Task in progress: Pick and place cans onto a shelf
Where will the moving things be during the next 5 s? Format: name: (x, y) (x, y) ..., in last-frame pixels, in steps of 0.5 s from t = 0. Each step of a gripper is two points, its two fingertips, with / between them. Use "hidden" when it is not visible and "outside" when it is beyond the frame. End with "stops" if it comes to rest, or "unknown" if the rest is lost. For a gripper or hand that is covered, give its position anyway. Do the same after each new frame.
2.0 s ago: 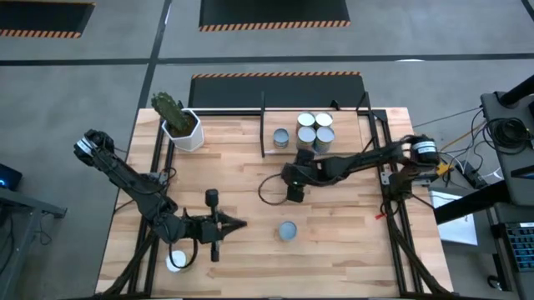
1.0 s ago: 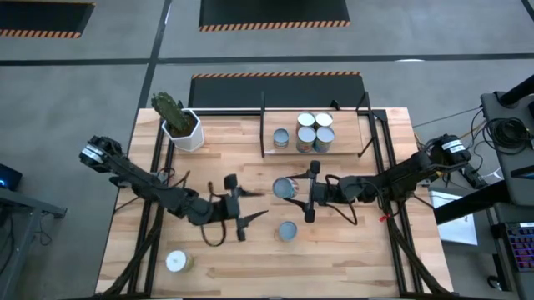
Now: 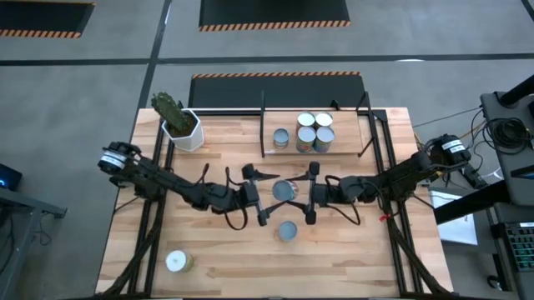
short can with red and blue label: (285, 190) (285, 189) (278, 192) (265, 197) (259, 198) (260, 200) (262, 205) (262, 205) (265, 175) (269, 137) (273, 100)
robot's left gripper: (280, 176)/(287, 200) (283, 179)/(288, 200) (281, 183)/(285, 202) (262, 189)/(265, 207) (259, 189)/(262, 206) (258, 190)/(261, 208) (263, 195)/(265, 214) (263, 195)/(265, 214) (261, 192)/(263, 216) (239, 169)/(245, 195) (216, 144)/(231, 165)
robot's right gripper: (283, 199)/(285, 181) (283, 200)/(285, 182) (283, 199)/(286, 177) (288, 197)/(290, 176) (279, 205)/(277, 184) (273, 206)/(269, 185) (269, 212)/(265, 190) (268, 212)/(264, 196) (269, 212)/(265, 197) (279, 165)/(279, 149) (278, 111)/(281, 97)

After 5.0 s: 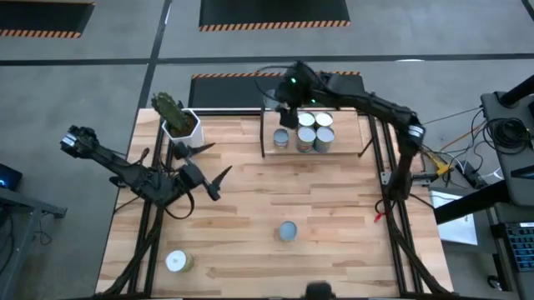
short can with red and blue label: (273, 100) (274, 105) (275, 110) (275, 113) (274, 115) (277, 117) (280, 119) (280, 120) stops
robot's right gripper: (278, 111)/(281, 97) (282, 111)/(284, 100) (281, 117)/(283, 106) (279, 119)/(281, 109) (279, 120)/(280, 110) (280, 124)/(282, 111) (281, 122)/(283, 108) (280, 115)/(281, 109) (280, 115)/(280, 115) stops

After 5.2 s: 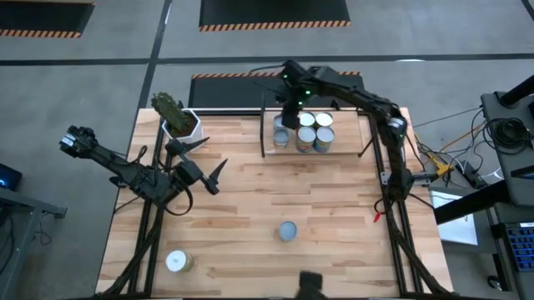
robot's left gripper: (210, 138)/(227, 158) (228, 156)/(238, 180) (243, 168)/(251, 193) (244, 180)/(251, 206) (236, 194)/(242, 219) (195, 231)/(209, 250) (165, 249)/(185, 261) (165, 254)/(185, 264) (168, 255)/(187, 266) (171, 257)/(186, 267) (211, 237)/(224, 252)
robot's right gripper: (283, 115)/(283, 115) (286, 154)/(286, 154) (298, 213)/(298, 213) (296, 230)/(296, 230) (294, 222)/(294, 222) (299, 214)/(299, 214) (301, 213)/(301, 213) (301, 213)/(301, 213) (301, 213)/(301, 213) (303, 213)/(303, 213) (317, 217)/(317, 217)

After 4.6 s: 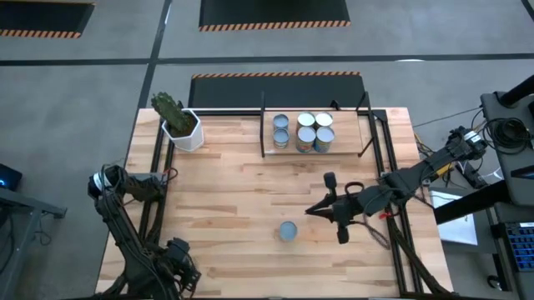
robot's left gripper: (173, 259)/(188, 269) (217, 227)/(230, 242) (240, 186)/(250, 202) (255, 179)/(259, 196) (261, 183)/(258, 201) (261, 183)/(259, 203) (259, 213)/(257, 230) (258, 212)/(258, 213) (257, 205)/(257, 205) (252, 201)/(252, 201) (252, 198)/(252, 198)
robot's right gripper: (306, 212)/(306, 212) (318, 217)/(318, 217) (319, 217)/(319, 217) (319, 217)/(319, 217) (319, 217)/(319, 217) (319, 217)/(319, 217) (308, 195)/(308, 195) (285, 180)/(285, 180) (270, 179)/(270, 179) (269, 194)/(269, 194) (270, 199)/(270, 199)

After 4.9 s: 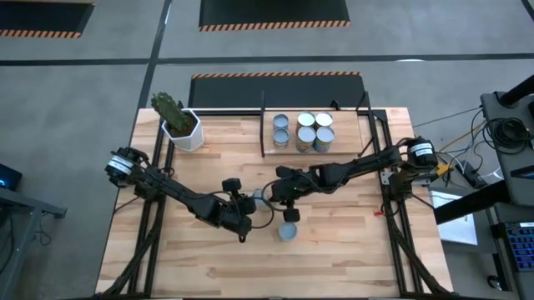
tall can with yellow label: (261, 198) (262, 199) (263, 199) (264, 199) (264, 199) (264, 199) (270, 188) (285, 159) (300, 131) (307, 112) (307, 100)
robot's left gripper: (252, 198)/(252, 198) (252, 198)/(252, 198) (249, 204)/(249, 204) (241, 189)/(241, 189) (238, 182)/(238, 182) stops
robot's right gripper: (270, 200)/(270, 200) (274, 199)/(274, 199) (277, 193)/(277, 193) (271, 197)/(270, 189) (268, 204)/(267, 182) (265, 207)/(264, 186) (265, 209)/(264, 189) (265, 205)/(264, 189) (291, 160)/(293, 143) (320, 106)/(327, 92) (312, 98)/(318, 85)

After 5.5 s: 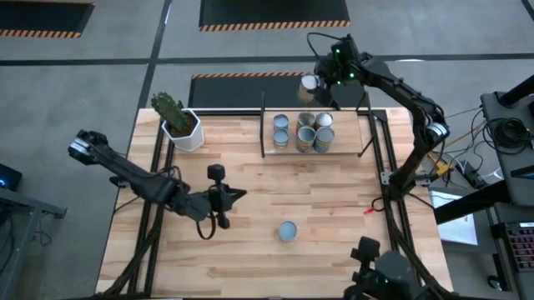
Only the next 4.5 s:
tall can with yellow label: (308, 88) (318, 87) (325, 91) (322, 95) (315, 99) (310, 102) (310, 105) stops
robot's right gripper: (309, 91)/(313, 78) (319, 87)/(324, 74) (327, 90)/(331, 79) (326, 94)/(330, 83) (317, 98)/(321, 86) (311, 103)/(314, 91) (311, 108)/(314, 96) (311, 110)/(315, 96) (317, 99)/(323, 88) (328, 97)/(328, 97)

